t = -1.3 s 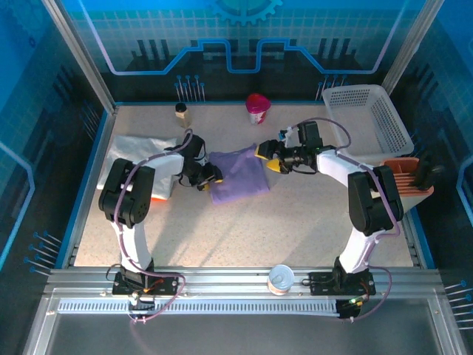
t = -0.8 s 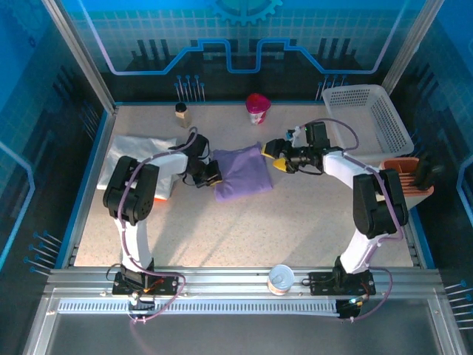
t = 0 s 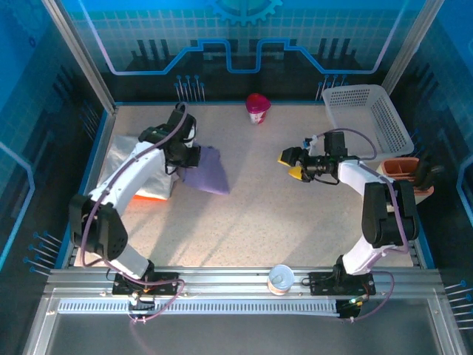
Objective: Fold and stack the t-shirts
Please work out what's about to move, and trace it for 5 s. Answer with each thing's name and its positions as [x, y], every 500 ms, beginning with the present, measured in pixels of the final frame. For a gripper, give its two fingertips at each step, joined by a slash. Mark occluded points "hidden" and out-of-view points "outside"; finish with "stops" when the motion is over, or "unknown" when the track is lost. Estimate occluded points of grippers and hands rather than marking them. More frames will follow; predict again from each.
folded purple t-shirt: [203, 169] [186, 164] [169, 159] [161, 158] [155, 158] [149, 160] [146, 162] stops
robot's left gripper: [191, 161]/[192, 162] [170, 154]/[171, 155] [156, 149]/[157, 150] [147, 147]/[148, 148] [139, 148]/[140, 149] [128, 149]/[129, 149] [96, 152]/[125, 157] [115, 150]/[142, 145] [122, 170]/[140, 157] [122, 164]/[140, 149] [132, 159]/[155, 150]

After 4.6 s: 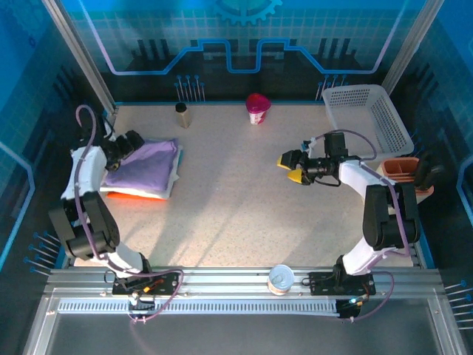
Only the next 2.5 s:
robot's left gripper: [121, 160]/[139, 144] [134, 161]/[158, 154] [145, 169]/[169, 165] [149, 166]/[174, 165] stops
robot's right gripper: [278, 164]/[287, 175] [285, 161]/[297, 170] [308, 172]/[328, 176] [311, 177]/[336, 176] [305, 169]/[330, 166] [306, 167]/[331, 164]

